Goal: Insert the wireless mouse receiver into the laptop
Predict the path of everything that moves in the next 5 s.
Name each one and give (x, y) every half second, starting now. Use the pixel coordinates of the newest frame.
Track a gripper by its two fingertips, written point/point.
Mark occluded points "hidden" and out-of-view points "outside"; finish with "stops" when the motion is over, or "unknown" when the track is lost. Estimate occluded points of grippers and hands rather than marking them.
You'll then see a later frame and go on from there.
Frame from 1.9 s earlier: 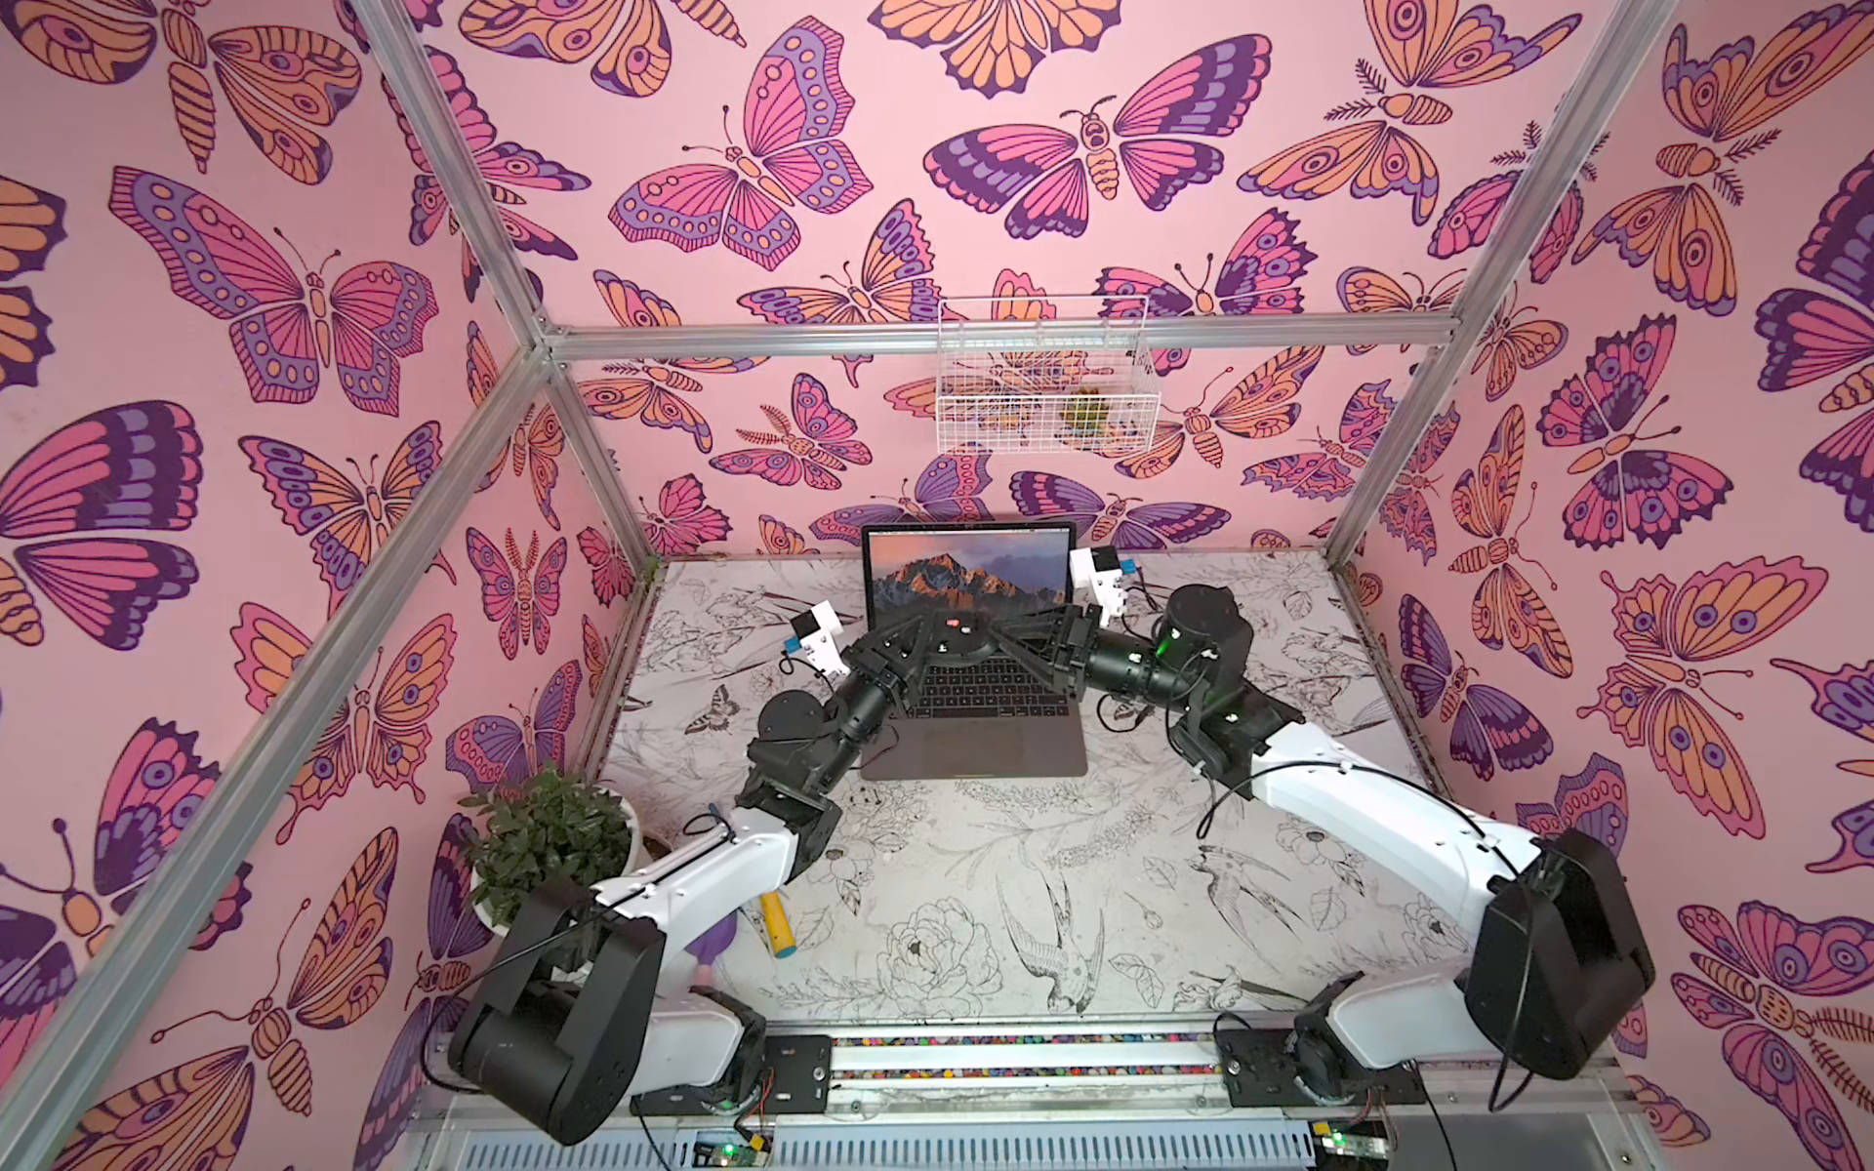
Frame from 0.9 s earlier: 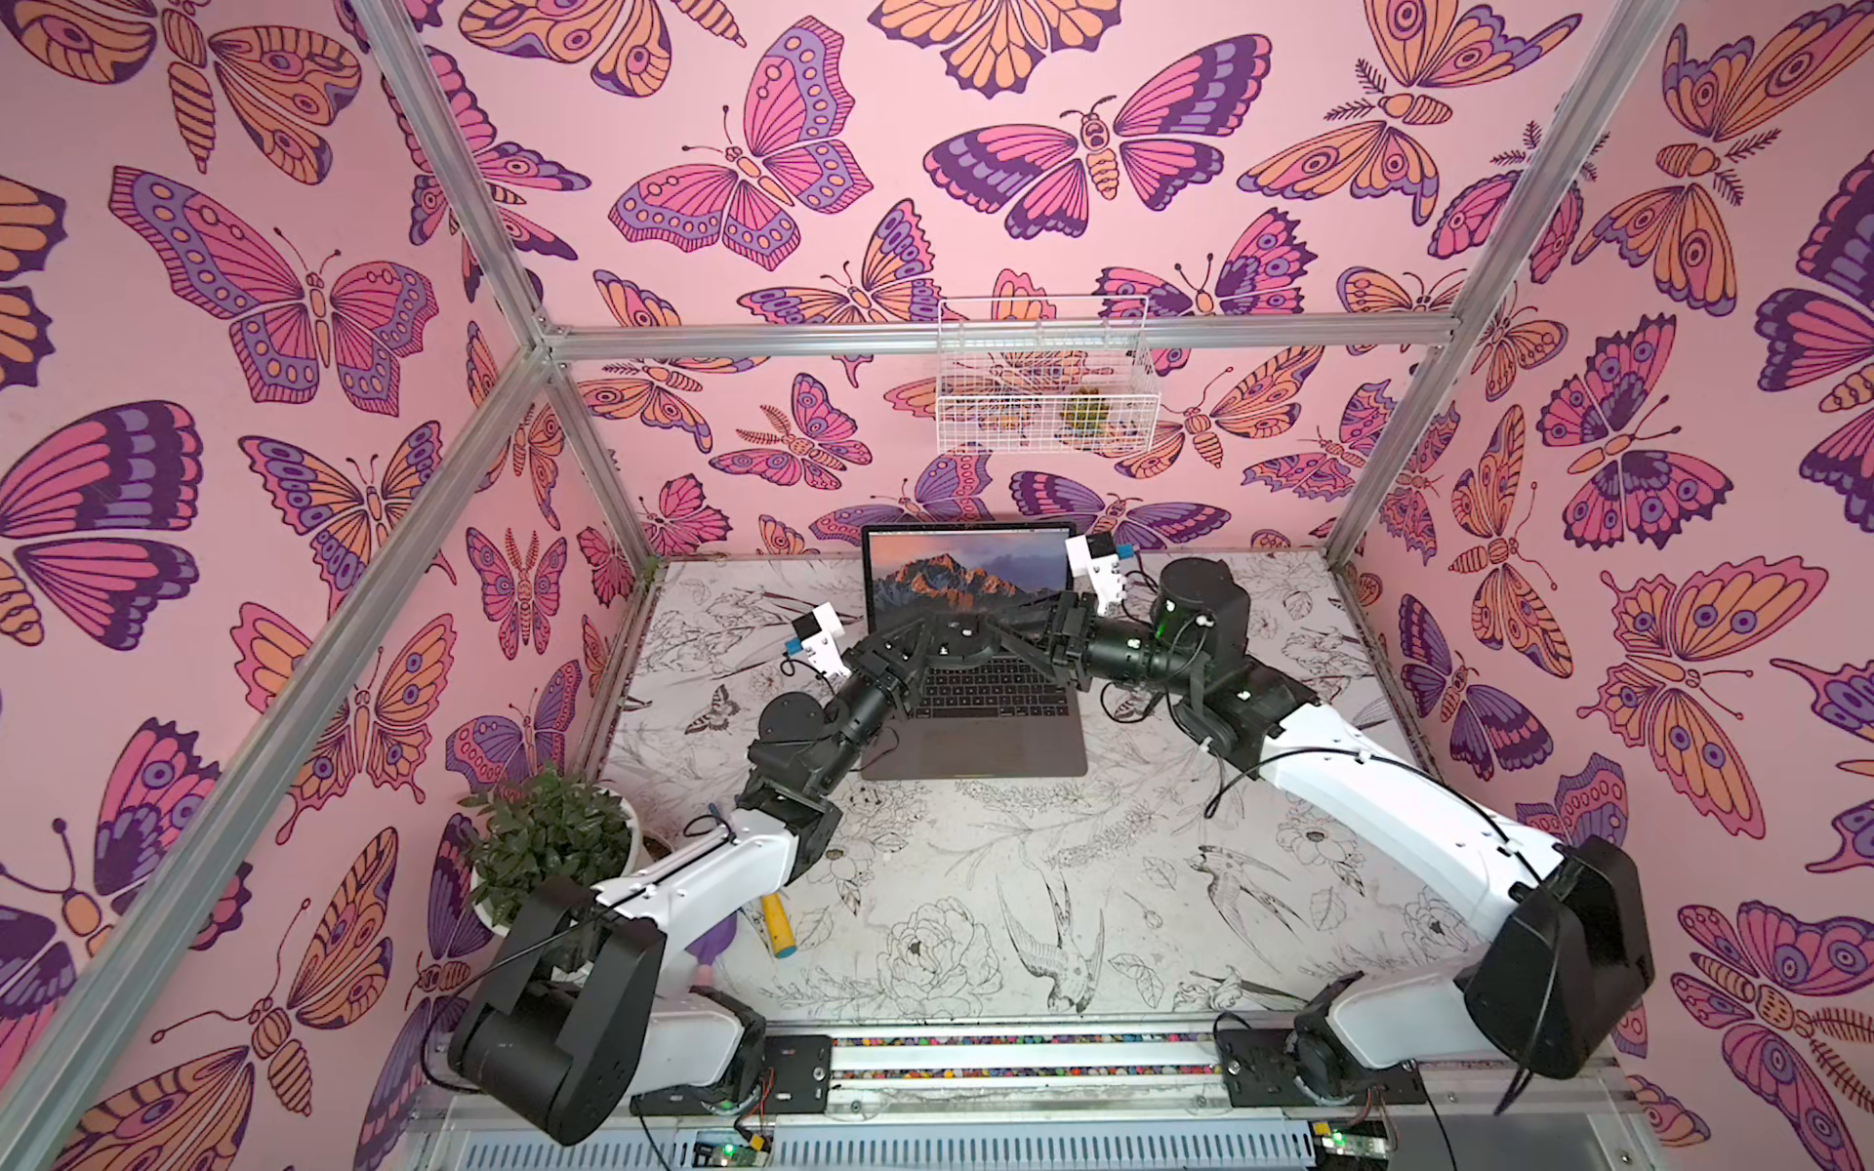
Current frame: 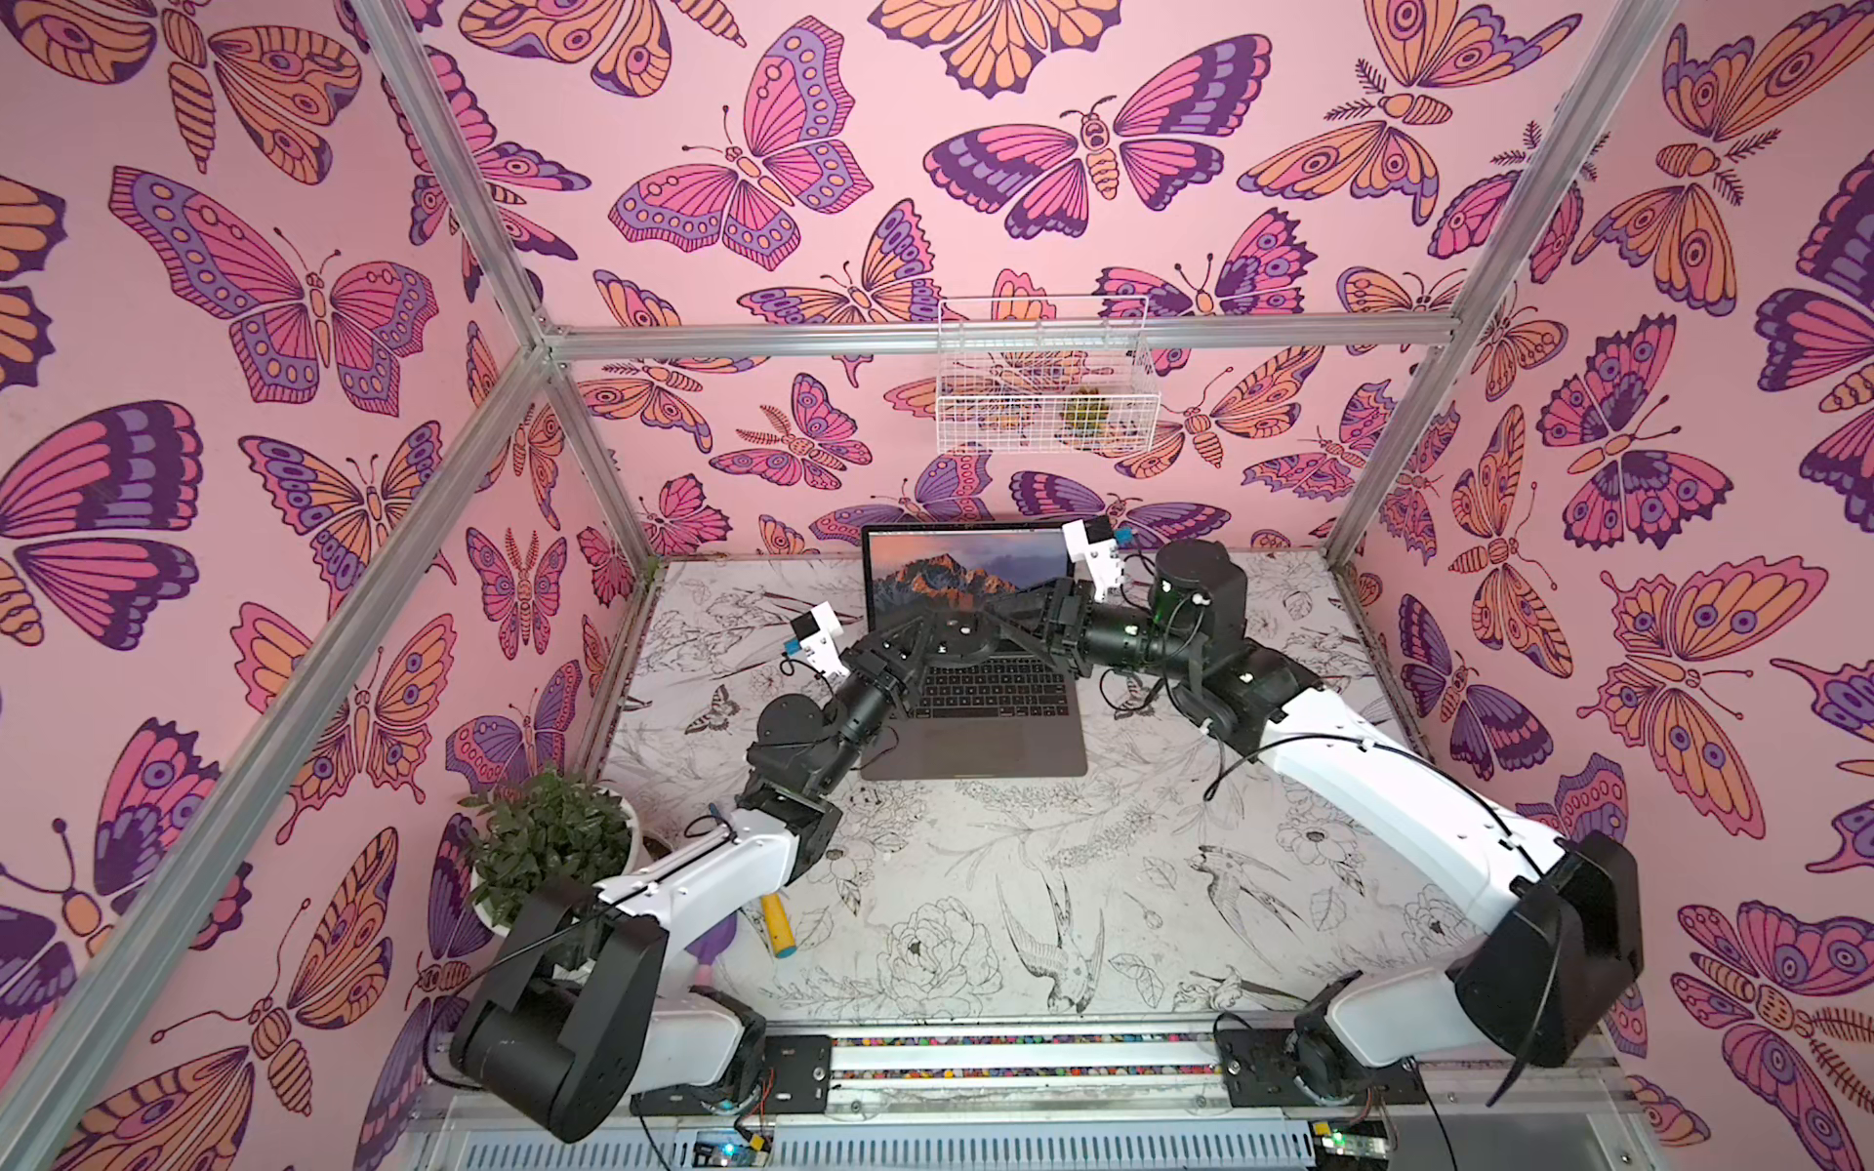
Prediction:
black wireless mouse: (952, 638) (952, 641) (952, 641) (952, 641) (952, 651) (954, 657) (955, 656) (950, 663) (955, 714) hidden hidden
robot's left gripper: (935, 620)/(932, 612) (934, 624)/(931, 615) (934, 623)/(931, 614) (933, 622)/(930, 614) (934, 635)/(933, 626) (936, 645)/(935, 636) (934, 638)/(934, 629) (929, 645)/(930, 636) (942, 714)/(954, 708) (952, 819)/(969, 822) (967, 810)/(979, 817)
robot's right gripper: (985, 606)/(996, 622) (980, 600)/(992, 616) (981, 602)/(1004, 623) (981, 631)/(1015, 649) (980, 655)/(1012, 672) (952, 665)/(985, 680) (977, 665)/(1016, 677) (968, 670)/(1006, 687) (1082, 637)/(1123, 672) (1128, 675)/(1176, 713) (1149, 679)/(1200, 716)

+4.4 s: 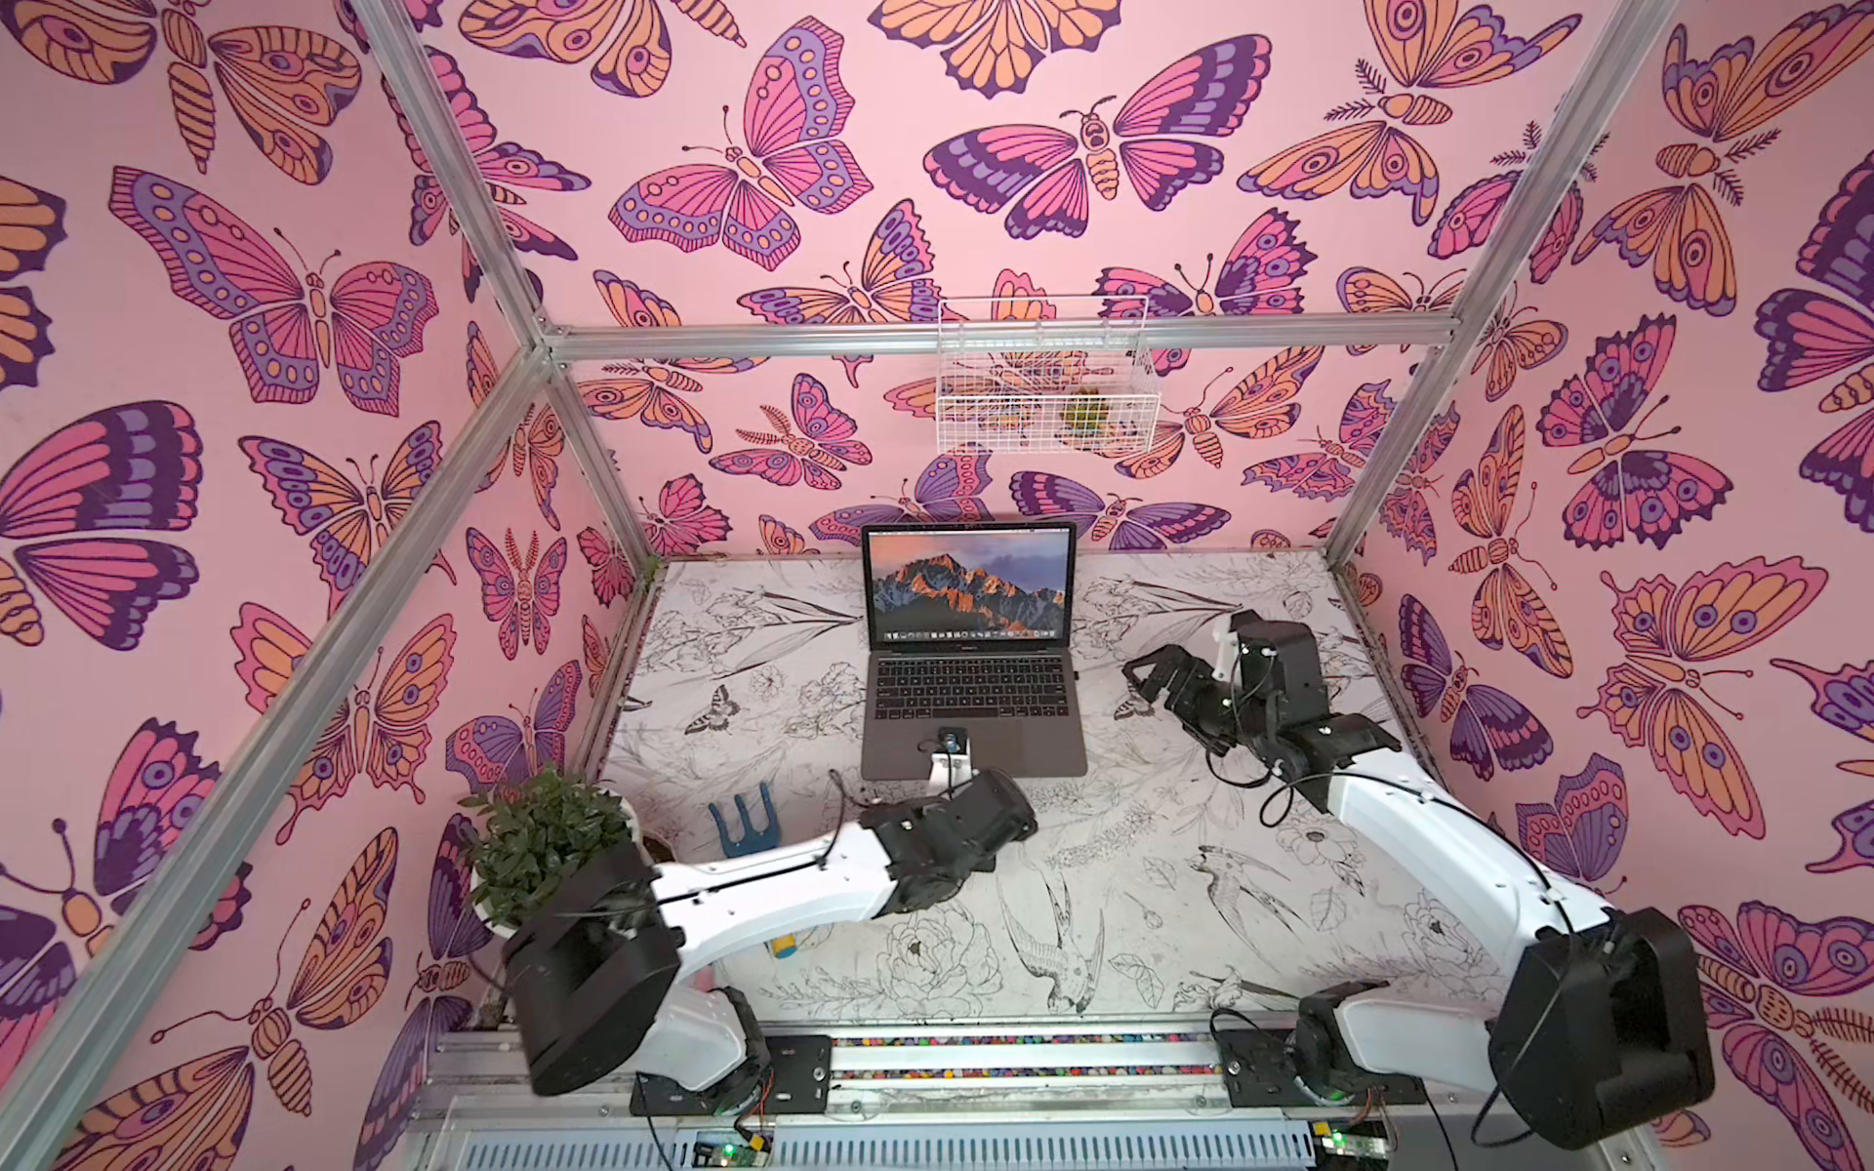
black wireless mouse: hidden hidden hidden (957, 858) (979, 862) (1033, 871) (1054, 875) hidden hidden hidden (1186, 703)
robot's left gripper: (949, 812)/(967, 814) (963, 812)/(976, 819) (966, 819)/(1003, 842) (928, 821)/(1003, 822) (944, 855)/(1008, 839) (1001, 890)/(1056, 867) (991, 877)/(1036, 847) (919, 838)/(970, 805) (891, 853)/(945, 818) (888, 855)/(942, 818) (870, 854)/(924, 811)
robot's right gripper: (1127, 667)/(1174, 706) (1144, 679)/(1195, 717) (1157, 684)/(1209, 722) (1161, 687)/(1212, 725) (1159, 694)/(1209, 731) (1151, 705)/(1203, 744) (1089, 838)/(1147, 855) (1016, 900)/(1084, 887) (1032, 899)/(1095, 885) (1040, 888)/(1085, 878) (1149, 738)/(1193, 746)

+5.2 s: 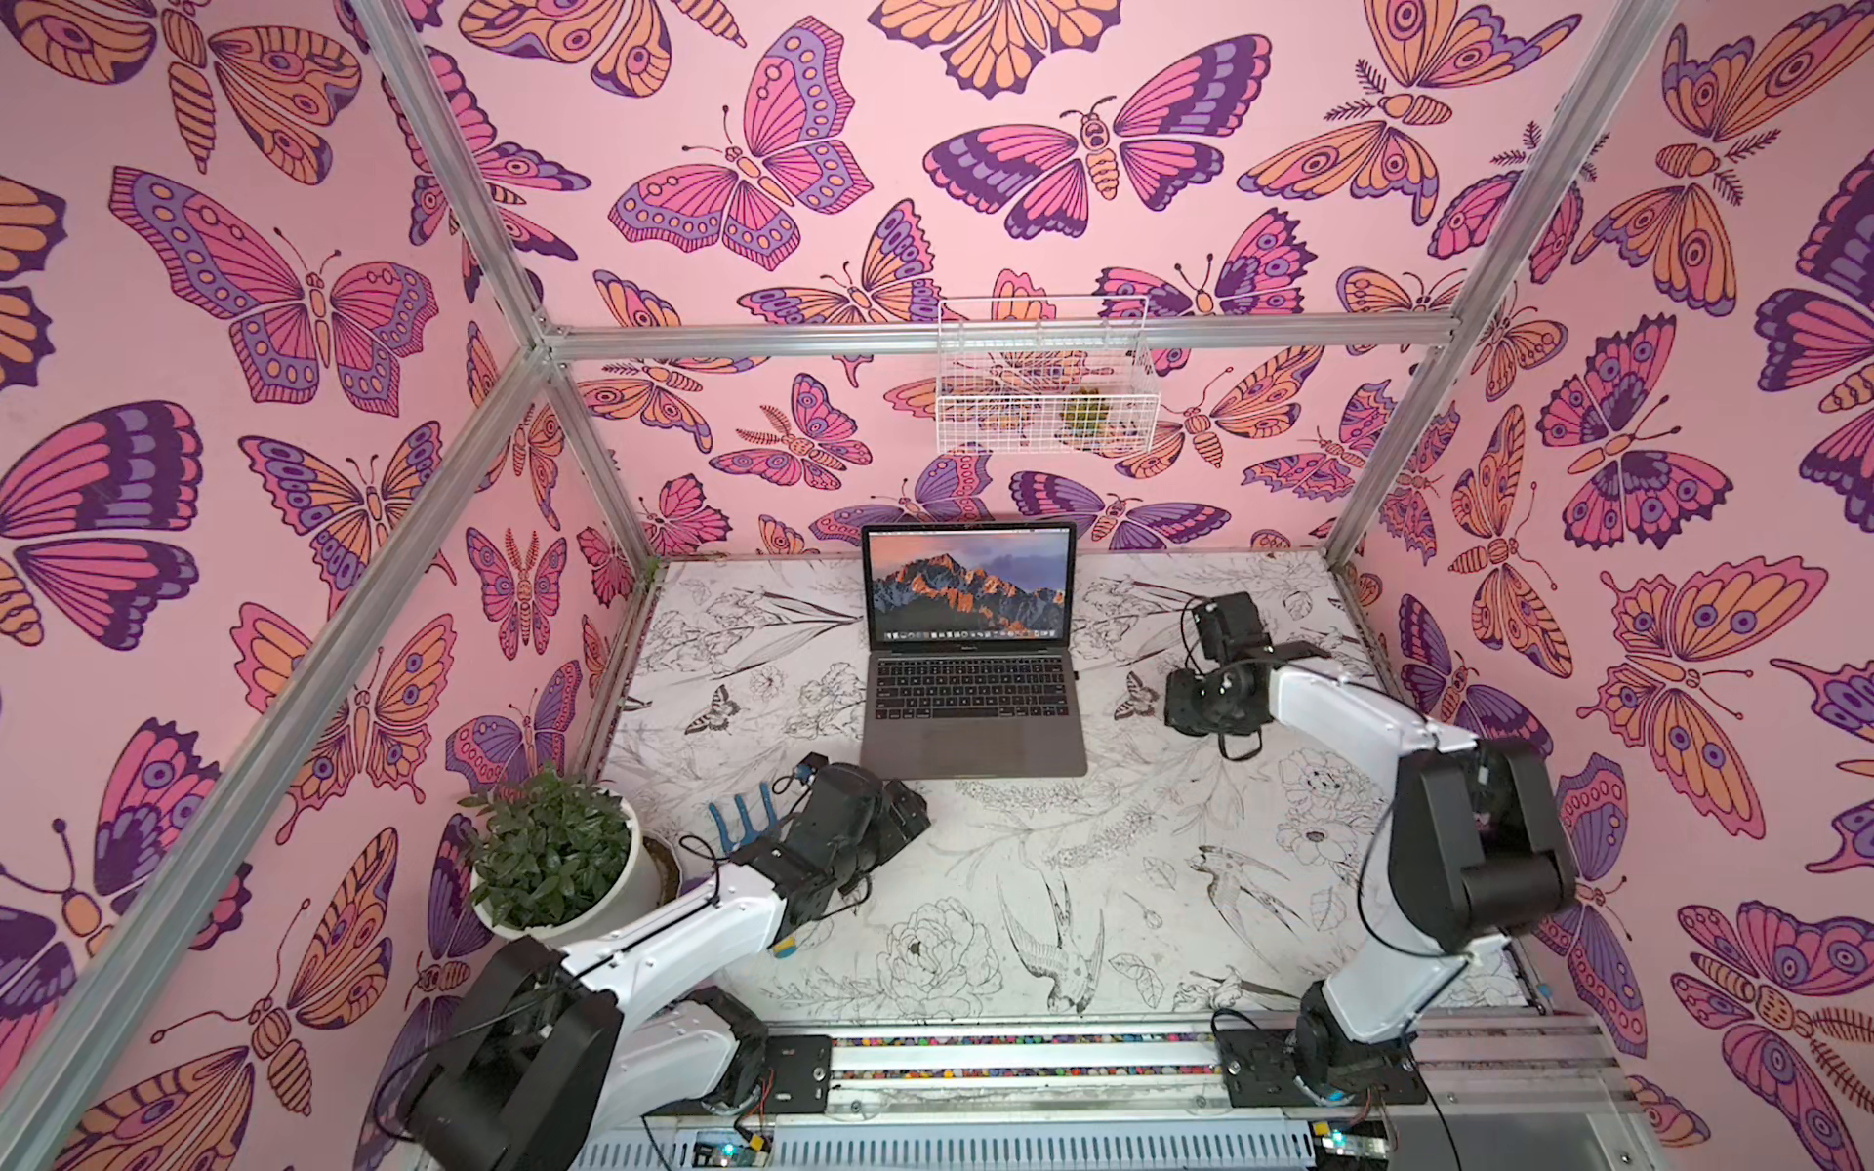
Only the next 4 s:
robot's left gripper: (868, 845)/(921, 800) (874, 839)/(925, 792) (857, 838)/(908, 790) (779, 774)/(841, 731) (690, 779)/(770, 744) (677, 787)/(756, 763) (730, 742)/(800, 733) (736, 752)/(805, 750) (715, 716)/(787, 706)
robot's right gripper: (1165, 711)/(1208, 717) (1148, 717)/(1188, 716) (1139, 714)/(1195, 713) (1223, 694)/(1302, 705) (1251, 725)/(1327, 743) (1217, 710)/(1288, 715) stops

